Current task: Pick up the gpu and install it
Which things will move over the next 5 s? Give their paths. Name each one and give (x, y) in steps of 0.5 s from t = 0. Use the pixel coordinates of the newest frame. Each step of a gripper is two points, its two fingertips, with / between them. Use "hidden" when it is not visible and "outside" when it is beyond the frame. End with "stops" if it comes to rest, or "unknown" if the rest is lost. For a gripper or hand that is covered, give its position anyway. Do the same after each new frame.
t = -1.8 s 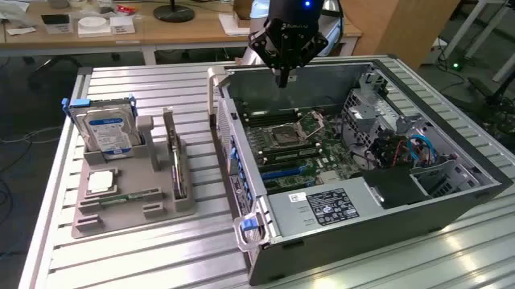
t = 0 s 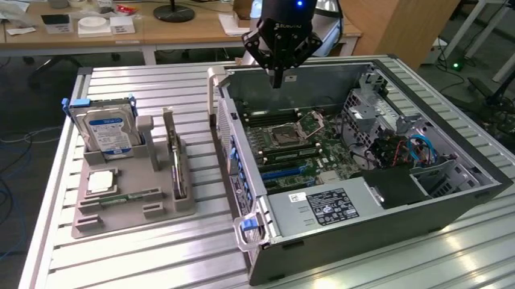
gripper: (275, 86)/(275, 86) (272, 86)/(272, 86) (270, 86)/(269, 86) (268, 86)/(267, 86) (266, 87)/(265, 87) (264, 87)/(263, 87) (262, 87)/(262, 87) (260, 87)/(260, 87) (258, 87)/(258, 87) stops

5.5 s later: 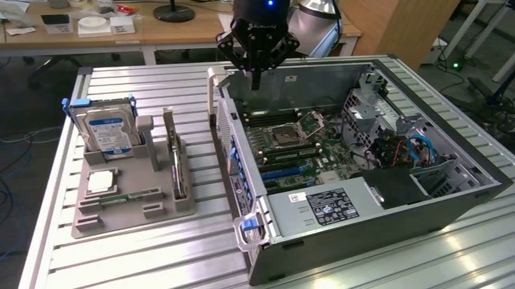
gripper: (253, 88)/(253, 88) (251, 88)/(251, 88) (249, 88)/(249, 88) (247, 88)/(247, 88) (245, 88)/(244, 88) (243, 89)/(242, 89) (240, 89)/(240, 89) (237, 89)/(237, 89) (235, 89)/(235, 89) (233, 89)/(233, 89) (231, 90)/(231, 90)

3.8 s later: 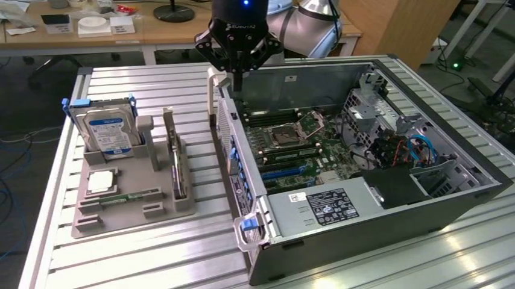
gripper: (236, 89)/(236, 89) (234, 89)/(234, 89) (232, 89)/(231, 89) (230, 90)/(229, 90) (228, 90)/(227, 90) (226, 90)/(225, 90) (224, 90)/(223, 90) (222, 90)/(221, 90) (219, 91)/(218, 91) (216, 91)/(215, 91) (213, 91)/(213, 91)

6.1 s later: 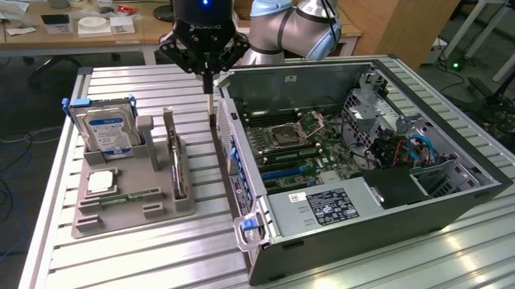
gripper: (208, 91)/(208, 91) (206, 92)/(205, 92) (203, 92)/(203, 92) (201, 92)/(200, 92) (198, 92)/(198, 92) (195, 93)/(195, 93) (193, 93)/(192, 93) (190, 93)/(190, 93) (187, 93)/(187, 93) (184, 94)/(183, 94) (181, 94)/(181, 94)

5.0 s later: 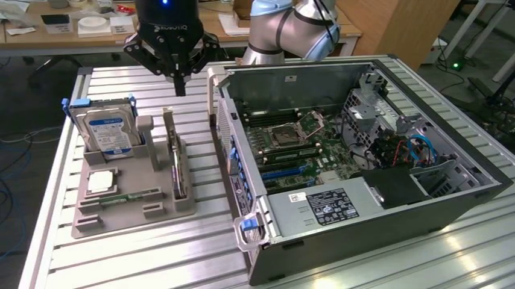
gripper: (181, 94)/(181, 94) (178, 94)/(178, 94) (175, 94)/(175, 94) (172, 95)/(172, 95) (169, 95)/(168, 95) (165, 95)/(165, 95) (165, 95)/(164, 95) (165, 95)/(164, 95) (166, 95)/(163, 95) (172, 95)/(157, 96) (177, 94)/(151, 95)

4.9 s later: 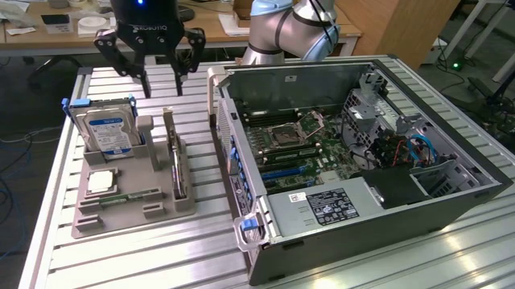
gripper: (177, 94)/(152, 95) (182, 93)/(146, 95) (181, 93)/(145, 96) (181, 96)/(145, 99) (181, 99)/(145, 102) (181, 101)/(145, 104) (181, 103)/(145, 106) (181, 105)/(146, 109) (182, 107)/(146, 111) stops

